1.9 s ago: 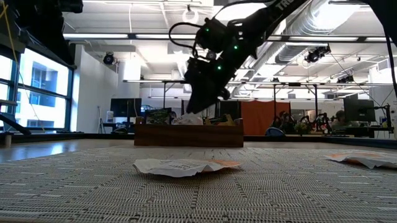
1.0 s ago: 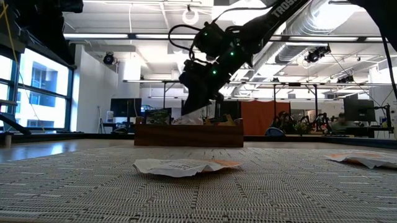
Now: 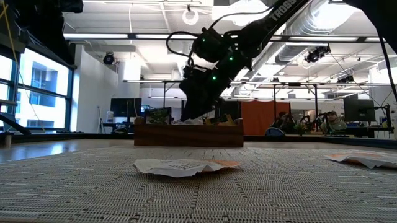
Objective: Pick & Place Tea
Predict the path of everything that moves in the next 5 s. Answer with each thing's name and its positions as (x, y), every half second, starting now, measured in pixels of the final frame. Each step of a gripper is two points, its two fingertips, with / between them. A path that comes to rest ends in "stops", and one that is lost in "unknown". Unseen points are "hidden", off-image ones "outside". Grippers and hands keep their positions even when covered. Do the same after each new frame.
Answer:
white and orange tea packet: (189, 123) (188, 121) (189, 116) (190, 115) (193, 120) (190, 126) stops
white and orange tea packet: (365, 160) (365, 160) (365, 160) (365, 160) (365, 160) (365, 160) (365, 160) (365, 160) (364, 158) (363, 157) (331, 145)
white and orange tea packet: (185, 167) (185, 167) (185, 167) (185, 167) (185, 167) (185, 167) (185, 167) (185, 167) (181, 167) (176, 167) (177, 167)
robot's left gripper: (73, 63)/(73, 63) (73, 63)/(73, 63) (73, 63)/(73, 63) (73, 63)/(73, 63) (75, 62)/(75, 62) (74, 62)/(74, 62) (77, 62)/(76, 60) (86, 58)/(86, 56) stops
robot's right gripper: (182, 120)/(188, 120) (183, 116)/(184, 116) (190, 103)/(190, 103) (196, 103)/(196, 103) (191, 106)/(195, 107) (170, 46)/(173, 50) (238, 70)/(230, 79) (368, 117)/(334, 117) (366, 151)/(329, 148) (378, 195)/(356, 191) (355, 163)/(354, 163)

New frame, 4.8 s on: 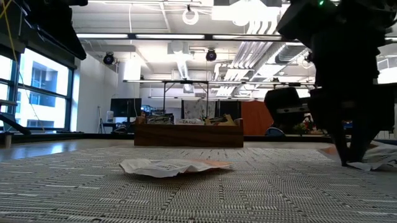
white and orange tea packet: (362, 155) (285, 130) (208, 104) (179, 102) (181, 116) (181, 118) (181, 118) (192, 121) (189, 125) stops
white and orange tea packet: (173, 167) (183, 167) (193, 166) (197, 166) stops
robot's left gripper: (85, 58)/(85, 56) (85, 58)/(85, 56) (88, 55)/(89, 53) (86, 57)/(86, 54) (84, 58)/(84, 56) (84, 58)/(84, 56) (84, 58)/(85, 56) (85, 57)/(86, 55) (85, 58)/(85, 55) (80, 59)/(80, 57) (77, 60)/(76, 57)
robot's right gripper: (365, 191)/(361, 190) (276, 90)/(275, 90) (184, 64)/(184, 64) (183, 102)/(183, 102) (180, 109)/(183, 109) (178, 93)/(185, 92) (175, 106)/(175, 106) (190, 115)/(190, 115) (181, 104)/(181, 104) (157, 40)/(157, 41) (145, 84)/(136, 94)

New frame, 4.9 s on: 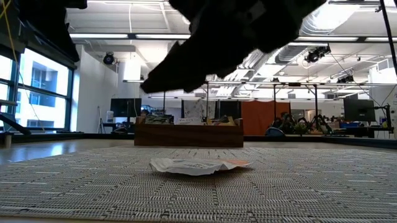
white and orange tea packet: (197, 166) (199, 166) (201, 166) (202, 157) (200, 137) (198, 117) (192, 114) (185, 120) (186, 123) stops
robot's left gripper: (78, 60)/(77, 57) (74, 61)/(73, 58) (73, 61)/(72, 58) (74, 61)/(73, 57) (75, 61)/(74, 57) (79, 60)/(79, 57) (80, 60)/(79, 57) (77, 61)/(77, 58) (78, 60)/(77, 58) (78, 60)/(77, 57) (69, 62)/(67, 58)
robot's right gripper: (152, 75)/(144, 84) (140, 169)/(130, 166) (164, 131)/(149, 133) (191, 183)/(176, 176) (174, 137)/(172, 137) (189, 85)/(190, 85) (186, 111)/(187, 112) (183, 102)/(190, 102) (175, 106)/(175, 106) (187, 114)/(187, 114) (178, 85)/(178, 85)

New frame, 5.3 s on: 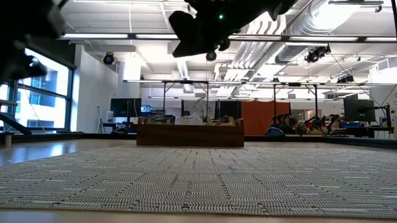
white and orange tea packet: hidden hidden hidden hidden hidden hidden (130, 63) (175, 85) (189, 99) (191, 106) (191, 112)
robot's left gripper: outside outside outside outside outside outside (123, 52)/(123, 52) (176, 71)/(176, 71) (187, 90)/(187, 90) (186, 94)/(186, 94) (187, 95)/(189, 94)
robot's right gripper: (175, 57)/(175, 57) (176, 59)/(177, 59) (175, 60)/(175, 60) (179, 33)/(179, 34) outside outside outside outside (238, 34)/(238, 34) (219, 75)/(219, 75) (213, 79)/(213, 79)

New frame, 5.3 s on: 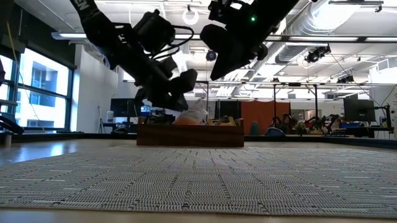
robot's left gripper: (182, 108)/(187, 107) (171, 50)/(176, 49) (129, 24)/(131, 22) (124, 32)/(126, 31) (125, 33)/(127, 33) (124, 34)/(126, 34) (122, 35)/(125, 35) (113, 21)/(114, 18) (97, 11)/(95, 7) (106, 31)/(104, 26) (108, 60)/(108, 57)
robot's right gripper: (213, 79)/(213, 79) (212, 78)/(212, 78) (192, 83)/(192, 83) (192, 125)/(192, 125) (189, 119)/(189, 119) (188, 123)/(188, 123) (185, 123)/(185, 123) (207, 45)/(207, 45) (266, 25)/(266, 25) (296, 45)/(296, 45) (298, 58)/(298, 58)

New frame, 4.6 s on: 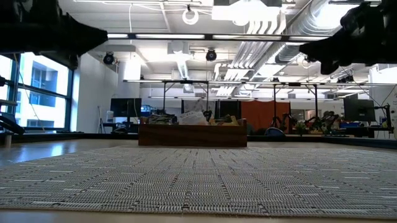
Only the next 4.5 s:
robot's left gripper: (107, 37)/(106, 33) (108, 65)/(108, 62) stops
robot's right gripper: (298, 48)/(298, 48) (298, 59)/(298, 59) stops

